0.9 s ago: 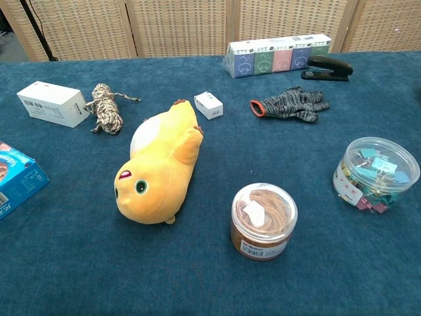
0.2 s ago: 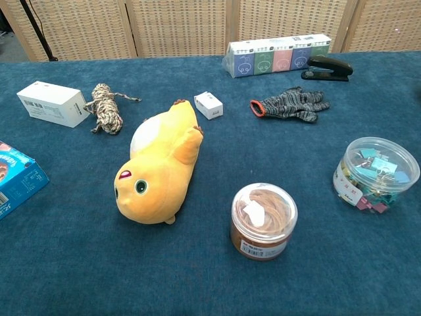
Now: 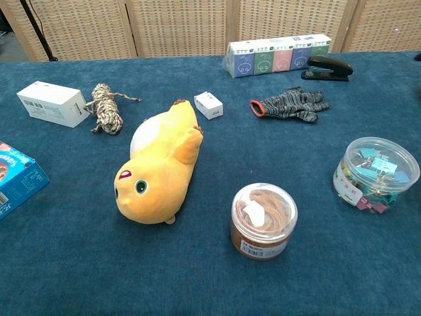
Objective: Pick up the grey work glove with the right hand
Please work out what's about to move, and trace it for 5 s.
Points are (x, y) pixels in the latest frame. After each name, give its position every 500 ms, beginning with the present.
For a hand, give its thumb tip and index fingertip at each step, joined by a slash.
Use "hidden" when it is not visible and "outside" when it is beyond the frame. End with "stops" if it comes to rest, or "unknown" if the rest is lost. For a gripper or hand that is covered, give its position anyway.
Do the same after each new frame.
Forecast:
grey work glove with orange cuff: (291, 105) (291, 105) (291, 105) (291, 105) (291, 105) (290, 106) (279, 98) (257, 95) (225, 71) (205, 67) (199, 69)
right robot hand: (420, 122)/(415, 59) (349, 115)/(314, 51) (312, 111)/(282, 62) (311, 120)/(282, 77) (306, 121)/(284, 90) (299, 113)/(287, 98) (289, 103)/(279, 91) (270, 99)/(256, 86) (241, 80)/(227, 63) (224, 79)/(209, 59) (215, 82)/(203, 62)
left robot hand: outside outside outside outside outside outside outside (2, 137)/(35, 43) (13, 149)/(106, 52) (55, 147)/(143, 53) (66, 145)/(151, 55)

